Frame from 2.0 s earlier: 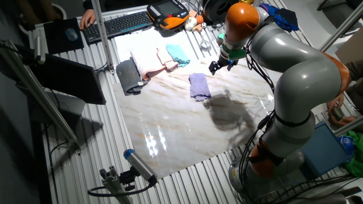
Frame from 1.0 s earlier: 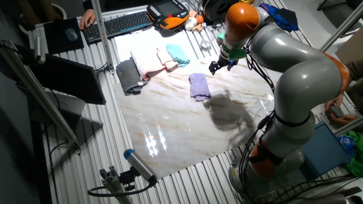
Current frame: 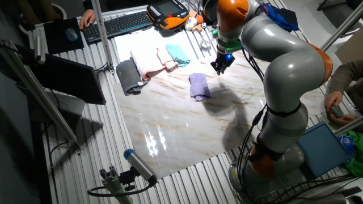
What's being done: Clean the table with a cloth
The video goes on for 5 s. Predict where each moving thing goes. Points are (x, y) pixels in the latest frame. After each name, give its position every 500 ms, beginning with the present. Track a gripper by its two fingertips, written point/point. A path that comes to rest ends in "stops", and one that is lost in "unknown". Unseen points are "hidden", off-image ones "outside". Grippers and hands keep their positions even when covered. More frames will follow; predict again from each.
gripper: (218, 74)/(221, 73) (219, 74)/(219, 74) (219, 74)/(219, 74) (219, 74)/(219, 74) (212, 73)/(214, 73) (200, 74)/(207, 72) (195, 75)/(203, 73) (194, 81)/(201, 79) (195, 85)/(203, 83) stops

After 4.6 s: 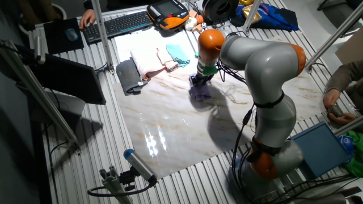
purple cloth: (200, 87) (200, 87) (200, 88) (199, 88) (201, 87) (206, 86) (211, 85) (216, 86) (218, 86) (219, 86) (222, 85)
gripper: (196, 86)/(202, 84) (198, 85)/(200, 85) (199, 85)/(199, 85) (198, 85)/(199, 84) (200, 84)/(200, 84) (206, 83)/(206, 83) (212, 83)/(212, 83) (216, 84)/(217, 84) (216, 84)/(216, 84) (216, 84)/(216, 84) (220, 83)/(221, 83)

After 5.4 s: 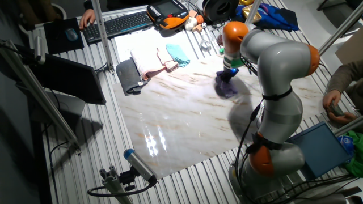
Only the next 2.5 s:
purple cloth: (226, 84) (230, 81) (225, 80) (219, 85) stops
gripper: (227, 82)/(227, 82) (230, 79)/(230, 79) (223, 78)/(223, 78) (218, 83)/(219, 83) (218, 84)/(222, 83) (226, 84)/(227, 84)

